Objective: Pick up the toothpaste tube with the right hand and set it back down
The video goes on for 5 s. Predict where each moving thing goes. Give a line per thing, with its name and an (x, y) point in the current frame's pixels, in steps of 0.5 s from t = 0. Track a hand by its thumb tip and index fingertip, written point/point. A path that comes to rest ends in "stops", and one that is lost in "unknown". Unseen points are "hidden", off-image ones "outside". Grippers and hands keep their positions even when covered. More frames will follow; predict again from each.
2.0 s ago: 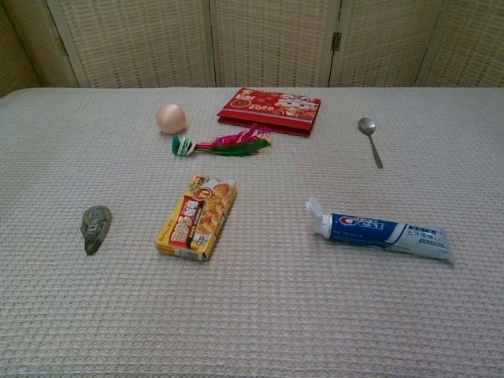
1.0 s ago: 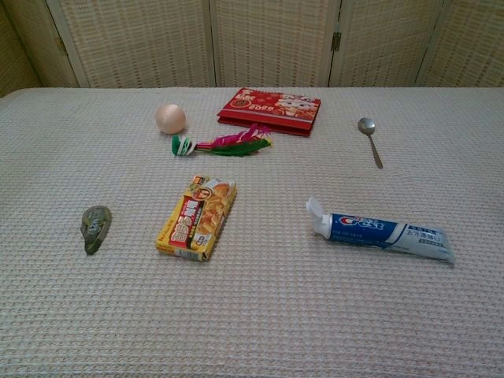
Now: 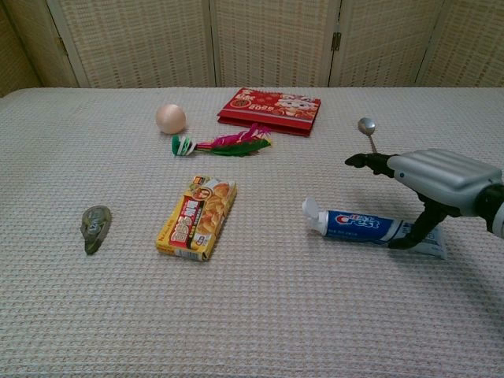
blue and white toothpaste tube: (376, 231) (369, 220) (369, 221) (368, 218) (364, 213) (358, 189) (346, 150) (322, 125) (307, 121) (307, 123) (298, 111)
left robot hand: outside outside outside outside outside (5, 113)/(20, 83) (63, 128)/(102, 100) (145, 135)/(203, 100) (183, 138)/(240, 106) (177, 143)/(229, 118) (159, 145)/(209, 120)
right robot hand: (390, 245)/(346, 162) (378, 229)/(339, 167) (358, 240)/(332, 199) (353, 228)/(337, 203) (349, 224)/(333, 202) (343, 199)/(323, 178) (331, 161)/(307, 142) (307, 137)/(283, 119) (291, 134)/(268, 115) (291, 135)/(269, 117) (284, 124)/(262, 105)

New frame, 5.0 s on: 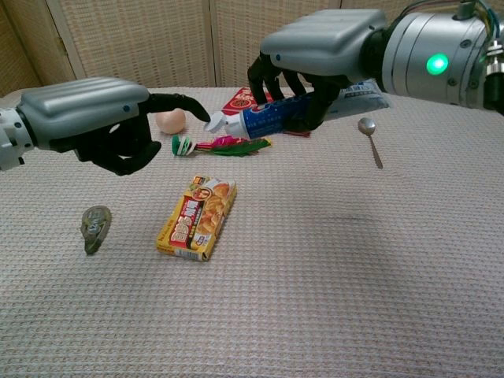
blue and white toothpaste tube: (298, 111) (296, 109) (298, 126) (255, 143) (190, 154) (160, 150) (155, 146) (154, 150) (234, 169) (302, 211) (313, 220)
left robot hand: (159, 145)/(209, 120) (165, 143)/(210, 129) (99, 53)/(150, 55) (81, 13)/(145, 17) (99, 6)/(179, 7) (128, 6)/(208, 12) (151, 4)/(212, 2) (158, 6)/(214, 2) (117, 14)/(165, 10) (92, 32)/(134, 25) (78, 101)/(89, 45)
right robot hand: (284, 124)/(262, 105) (276, 121)/(255, 100) (283, 134)/(268, 108) (243, 147)/(234, 116) (181, 157)/(175, 122) (152, 152)/(148, 117) (145, 148)/(142, 112) (139, 147)/(140, 111) (221, 173)/(212, 141) (300, 204)/(273, 180) (366, 141)/(327, 108)

